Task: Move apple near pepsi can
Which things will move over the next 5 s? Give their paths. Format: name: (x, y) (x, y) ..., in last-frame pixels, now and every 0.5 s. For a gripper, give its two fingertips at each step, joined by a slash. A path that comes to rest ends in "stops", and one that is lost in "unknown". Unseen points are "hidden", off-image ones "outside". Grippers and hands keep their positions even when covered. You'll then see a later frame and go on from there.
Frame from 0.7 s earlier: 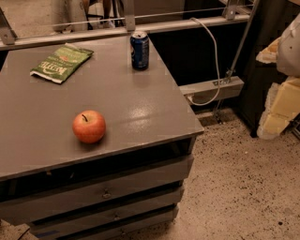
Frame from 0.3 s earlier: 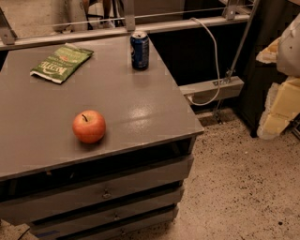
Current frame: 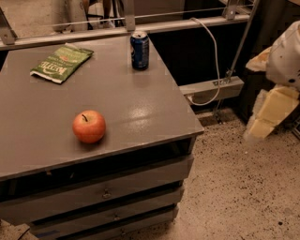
red apple: (89, 127) (89, 127) (89, 127) (89, 127) (89, 127) (88, 126) (92, 122) (118, 102) (126, 94) (131, 88) (147, 66)
robot gripper: (247, 66)/(249, 138) (194, 82)/(191, 144) (144, 90)/(140, 148) (108, 97)/(104, 160) (86, 104)/(82, 169) (81, 106)/(76, 150) (84, 106)/(80, 138) (110, 87)/(107, 116) (119, 80)/(116, 108) (124, 73)/(120, 102) (142, 51)/(136, 79)

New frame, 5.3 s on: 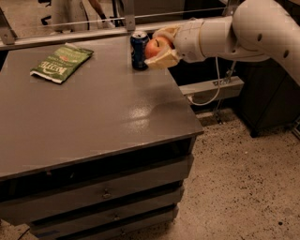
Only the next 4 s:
red apple: (158, 50) (159, 51) (159, 51) (159, 53) (160, 57) (157, 59) (153, 61) (150, 62) (148, 63)
robot gripper: (154, 35)/(147, 62) (155, 36)/(147, 61) (156, 38)/(147, 60) (157, 40)/(148, 60) (159, 45)/(149, 63) (158, 46)/(145, 67) (157, 47)/(142, 72) (159, 46)/(141, 75) (165, 42)/(144, 78)

